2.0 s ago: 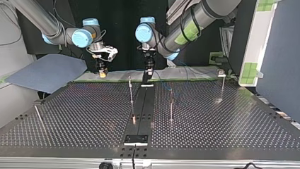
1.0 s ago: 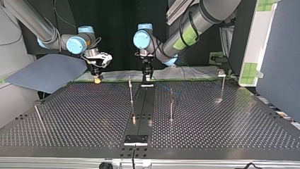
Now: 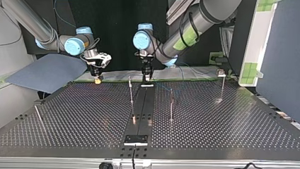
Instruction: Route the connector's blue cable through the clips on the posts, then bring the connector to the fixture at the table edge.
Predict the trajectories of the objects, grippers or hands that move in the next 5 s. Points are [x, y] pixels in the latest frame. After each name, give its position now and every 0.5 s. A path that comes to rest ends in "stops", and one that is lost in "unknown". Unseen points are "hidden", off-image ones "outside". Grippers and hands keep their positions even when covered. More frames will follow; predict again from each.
black connector: [100, 80] [97, 82] [97, 83] [97, 83] [96, 83] [95, 83] [94, 83] [93, 85] [91, 89] [90, 92] [91, 93]
robot's left gripper: [148, 79] [146, 76] [145, 78] [149, 80] [151, 84] [150, 87] [149, 90] [151, 94] stops
robot's right gripper: [100, 80] [97, 82] [96, 83] [96, 83] [95, 83] [94, 83] [94, 83] [93, 86] [91, 90] [90, 92] [90, 94]

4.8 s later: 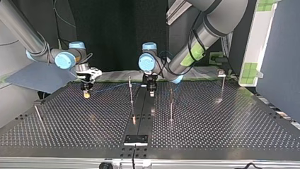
black connector: [90, 93] [92, 93] [95, 93] [95, 93] [96, 93] stops
robot's left gripper: [152, 95] [152, 96] [151, 96] [151, 91] [142, 86] [140, 77] [135, 75] [135, 73] [136, 74] [135, 75] [137, 74]
robot's right gripper: [89, 94] [92, 93] [95, 94] [95, 93] [96, 93] stops

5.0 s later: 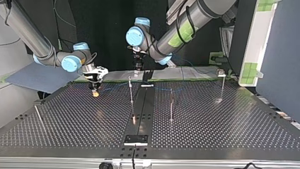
black connector: [98, 92] [98, 92] [99, 92] [99, 92] [100, 91] [100, 91] [100, 91] [100, 91] [96, 92] [86, 95] [68, 96]
thin blue cable: [162, 90] [162, 90] [162, 90] [162, 90] [162, 90] [162, 90] [162, 90] [162, 90] [161, 90] [158, 90] [152, 89]
robot's left gripper: [137, 74] [134, 68] [135, 65] [143, 67] [145, 61] [152, 55] [157, 48] [162, 41] [163, 41] stops
robot's right gripper: [98, 93] [98, 92] [98, 92] [99, 92] [99, 92] [100, 92] [100, 91] [100, 91] [96, 91] [87, 96] [72, 96]

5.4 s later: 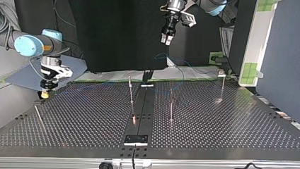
black connector: [49, 94] [39, 96] [38, 92] [35, 89] [35, 92] [36, 95] [36, 95] [40, 96] stops
thin blue cable: [147, 88] [144, 87] [143, 87] [142, 86] stops
robot's right gripper: [49, 94] [38, 96] [38, 92] [31, 87] [33, 92] [34, 95] [34, 95] [39, 96] [41, 96] [39, 94] [36, 96]

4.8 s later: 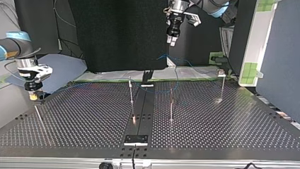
robot's right gripper: [37, 96] [38, 98] [42, 99] stops

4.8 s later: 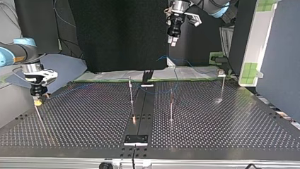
robot's right gripper: [42, 101] [42, 101] [41, 101] [40, 101] [39, 102] [38, 102] [37, 102] [35, 101] [32, 100] [28, 94] [23, 90]

